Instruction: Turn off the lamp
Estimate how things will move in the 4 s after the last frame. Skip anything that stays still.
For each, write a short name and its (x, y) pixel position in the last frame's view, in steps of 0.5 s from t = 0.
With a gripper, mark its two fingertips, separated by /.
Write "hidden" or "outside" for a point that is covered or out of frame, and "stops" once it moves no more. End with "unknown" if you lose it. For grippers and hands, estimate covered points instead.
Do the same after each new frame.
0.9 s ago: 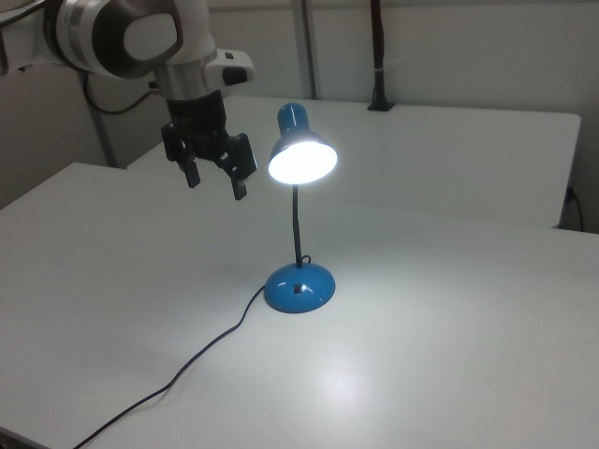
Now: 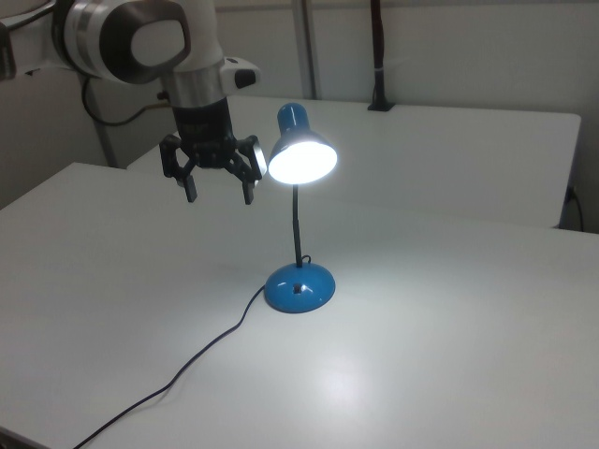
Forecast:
gripper: (248, 201)/(196, 199) (272, 258)/(241, 257) (294, 278)/(294, 278) (305, 289)/(305, 289) (299, 288)/(299, 288) (300, 287)/(300, 287) (299, 289)/(299, 288) (285, 312)/(284, 312) (253, 296)/(246, 294)

